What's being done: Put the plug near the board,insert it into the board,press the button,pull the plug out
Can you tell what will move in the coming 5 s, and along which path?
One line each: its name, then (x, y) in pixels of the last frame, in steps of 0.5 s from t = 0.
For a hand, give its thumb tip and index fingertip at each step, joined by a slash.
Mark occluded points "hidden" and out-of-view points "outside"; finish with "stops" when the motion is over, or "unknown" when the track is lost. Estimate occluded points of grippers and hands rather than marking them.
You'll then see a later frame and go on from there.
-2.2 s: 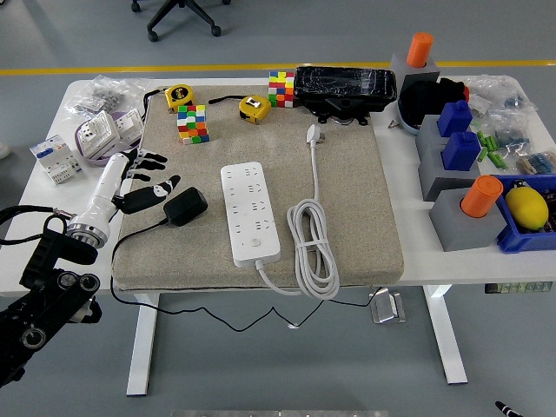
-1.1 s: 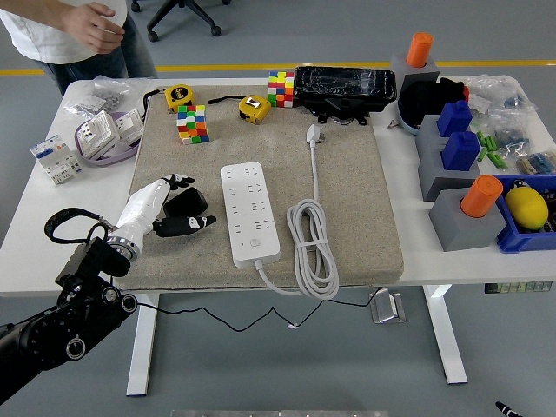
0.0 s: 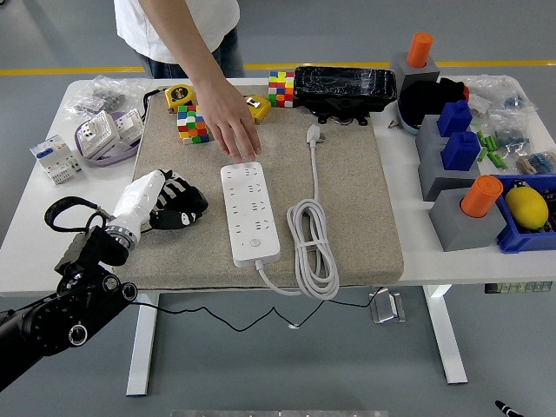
black power adapter plug: (186, 205) (201, 192) (218, 194) (219, 201) (218, 206) (216, 207) stops
left robot hand: (200, 215)/(187, 188) (214, 203)/(201, 174) (231, 206)/(220, 175) (232, 213)/(222, 181) (230, 218)/(220, 186) (228, 218)/(218, 187) (227, 220)/(217, 188) (227, 221)/(221, 185) (230, 209)/(223, 168) (232, 198)/(217, 161) (227, 216)/(211, 185)
human hand: (249, 130)/(260, 152) (249, 145)/(261, 169) stops

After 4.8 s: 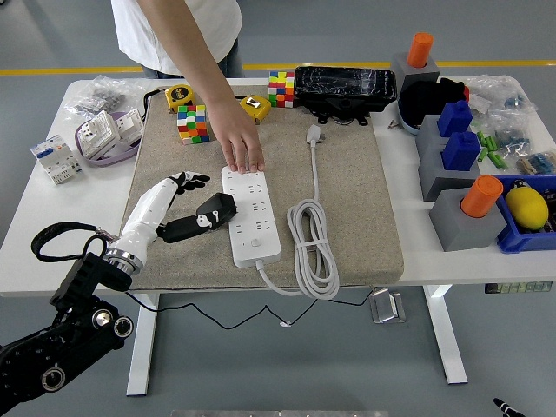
left robot hand: (226, 212)/(209, 178) (230, 223)/(212, 195) (236, 224)/(217, 197) (250, 218)/(233, 190) (268, 218)/(253, 188) (281, 218)/(268, 189) (284, 209)/(272, 179) (281, 224)/(273, 193) (263, 272)/(271, 230) (253, 281)/(265, 240) (249, 279)/(261, 239)

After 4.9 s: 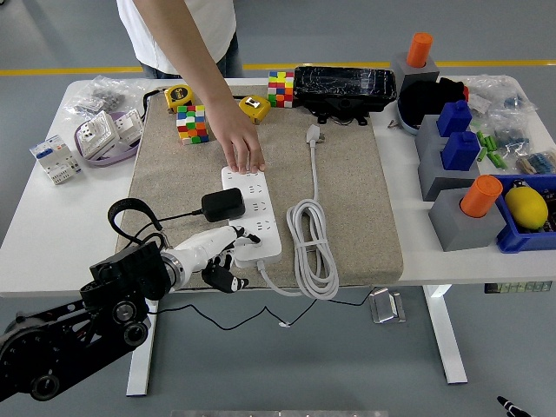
left robot hand: (248, 281)/(260, 242) (256, 270)/(264, 230) (262, 213)/(259, 194) (239, 173)/(234, 173) (233, 164)/(228, 170) (273, 216)/(268, 198) (254, 259)/(264, 223) (251, 270)/(261, 240) (250, 273)/(261, 243) (263, 241)/(268, 216) (267, 208)/(261, 187)

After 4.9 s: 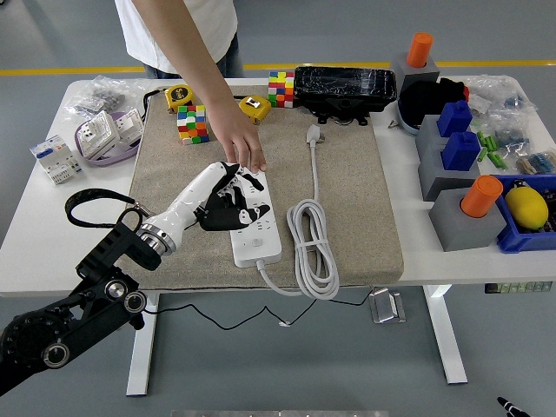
black power adapter plug: (223, 204) (223, 204) (223, 204) (224, 204) (224, 198) (209, 189) (186, 192) (181, 204) stops
left robot hand: (268, 207)/(262, 189) (261, 215)/(254, 179) (247, 214)/(238, 183) (239, 214)/(229, 185) (239, 209)/(228, 179) (224, 200)/(212, 170) (202, 201)/(188, 173) (197, 209)/(182, 182) (196, 167)/(174, 137) (146, 140)/(130, 125) (116, 141)/(107, 136)
human hand: (253, 145)/(264, 169) (253, 145)/(264, 169) (253, 145)/(264, 169) (253, 145)/(264, 169) (253, 145)/(264, 170) (252, 145)/(264, 170) (207, 92)/(215, 111) (69, 2)/(74, 10) (106, 2)/(103, 10) outside outside

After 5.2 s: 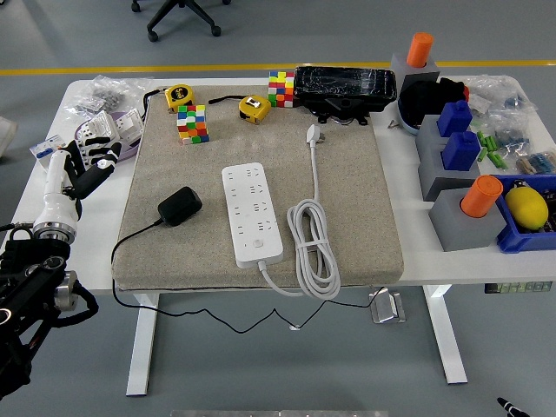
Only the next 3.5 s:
left robot hand: (118, 145)/(109, 140) (115, 142)/(106, 138) (114, 139)/(105, 135) (113, 137)/(104, 133) (114, 134)/(106, 129) stops

